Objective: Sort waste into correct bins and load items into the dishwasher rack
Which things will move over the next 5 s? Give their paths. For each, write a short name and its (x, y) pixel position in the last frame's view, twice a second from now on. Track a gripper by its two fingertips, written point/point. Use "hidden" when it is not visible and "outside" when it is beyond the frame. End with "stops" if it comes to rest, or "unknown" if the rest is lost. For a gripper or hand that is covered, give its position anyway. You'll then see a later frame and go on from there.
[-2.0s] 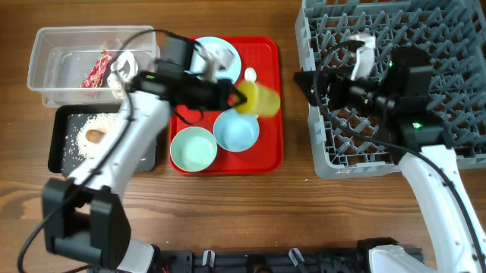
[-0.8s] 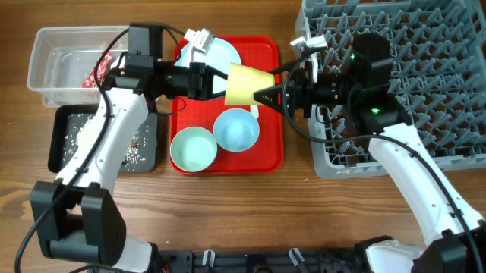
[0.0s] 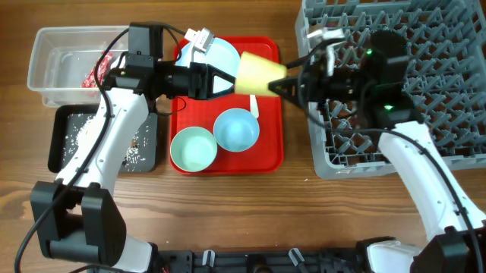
yellow cup: (260, 75) (305, 89) (350, 102) (362, 121) (355, 138) (346, 146) stops
light blue bowl: (236, 130) (236, 130) (236, 130) (236, 130) (236, 130) (236, 130) (236, 130) (236, 130) (236, 130) (238, 127) (262, 92)
robot's left gripper: (242, 86)/(242, 85) (239, 86)/(242, 85) (207, 100)/(219, 97) (195, 101)/(208, 98) (195, 101)/(207, 98) (194, 101)/(207, 98) (179, 90)/(196, 85) (104, 81)/(136, 62) (99, 83)/(131, 64) stops
robot's right gripper: (273, 84)/(276, 72) (317, 75)/(327, 78) (364, 87)/(387, 96) (360, 121)/(384, 129) (348, 133)/(372, 139) (345, 128)/(372, 135) (324, 79)/(353, 81) (247, 103)/(269, 99) (250, 119)/(264, 117) (258, 125)/(260, 124) (278, 105)/(278, 105)

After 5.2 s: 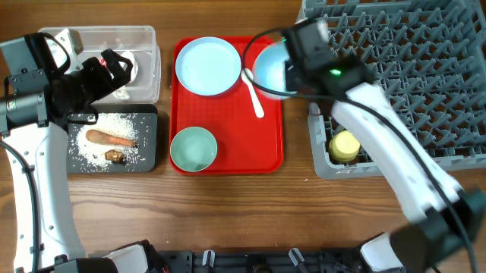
light blue bowl: (276, 71) hidden (356, 9) (348, 9) (336, 10) (347, 10) (350, 13) (343, 16) hidden hidden (324, 43)
robot's right gripper: (310, 66)/(310, 66) outside outside (359, 6)/(359, 6) (346, 6)/(346, 6) (361, 6)/(361, 6) (359, 11)/(359, 11) (354, 18)/(354, 18) (325, 31)/(341, 21) (308, 35)/(341, 19) (236, 67)/(269, 60)

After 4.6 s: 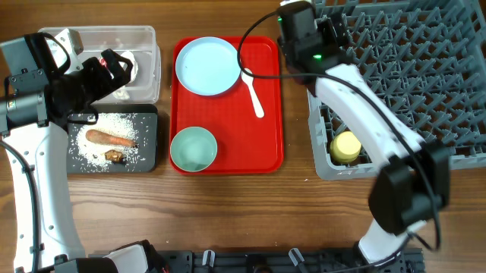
mint green bowl: (194, 149) (194, 149) (193, 149) (190, 149) (228, 110) (289, 61) (366, 67) (368, 69) (355, 74) (338, 87) (334, 98)
robot's right gripper: (298, 37)/(336, 22) (222, 89)/(248, 85) (210, 135)/(220, 134) (210, 142)/(218, 142) (221, 140)/(221, 140) (345, 53)/(345, 53) (387, 60)/(387, 60) (375, 60)/(376, 60) (354, 59)/(354, 59) (326, 76)/(342, 52) (302, 64)/(327, 39)

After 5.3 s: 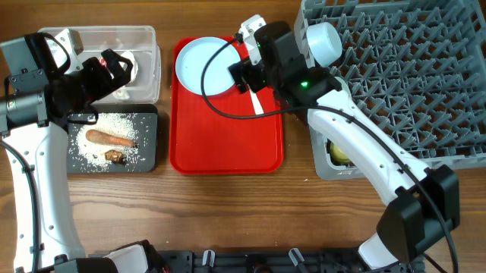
light blue plate: (208, 66) (208, 66) (208, 66) (208, 66) (205, 77) (206, 92) hidden hidden (385, 44) (382, 49) (378, 55)
robot's right gripper: (232, 68)/(266, 47) (220, 46)/(244, 47) (232, 77)/(241, 79) (232, 82)/(242, 87) (235, 92)/(236, 92) (239, 102)/(239, 102) (256, 71)/(256, 71) (359, 15)/(360, 14) (432, 18)/(432, 18) (408, 30)/(409, 30) (374, 28)/(411, 11)

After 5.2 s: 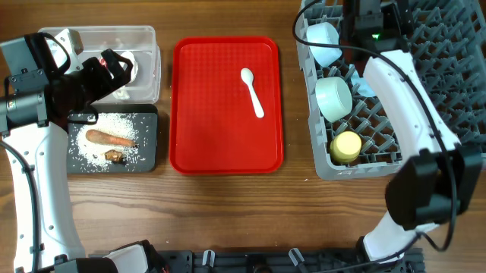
white plastic spoon: (252, 93) (252, 93) (252, 93) (252, 93) (252, 93) (253, 94) (254, 95) (255, 97) (340, 90) (406, 89) (400, 103)
robot's right gripper: (366, 24)/(408, 9) (273, 31)/(303, 18) (237, 68)/(254, 64) (241, 75)/(256, 74) (246, 75)/(256, 74) (243, 75)/(254, 74) (246, 77)/(248, 77) (253, 84)/(254, 84) (348, 43)/(350, 44) (447, 78)/(448, 80) (421, 94)/(422, 95)

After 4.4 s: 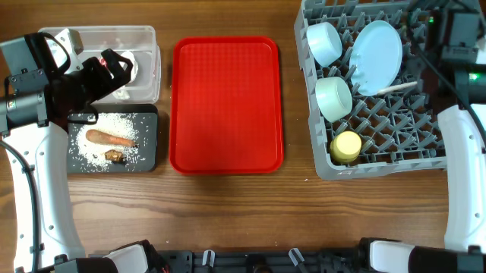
white plastic spoon: (407, 85) (401, 102) (393, 107) (382, 116) (378, 120) stops
robot's right gripper: (444, 74)/(445, 75) (424, 95)/(425, 96) (412, 95)/(413, 96) (406, 93)/(415, 102) (405, 85)/(422, 97) (358, 128)/(399, 124) (360, 125)/(403, 121) (342, 120)/(385, 107) (334, 142)/(375, 132) stops

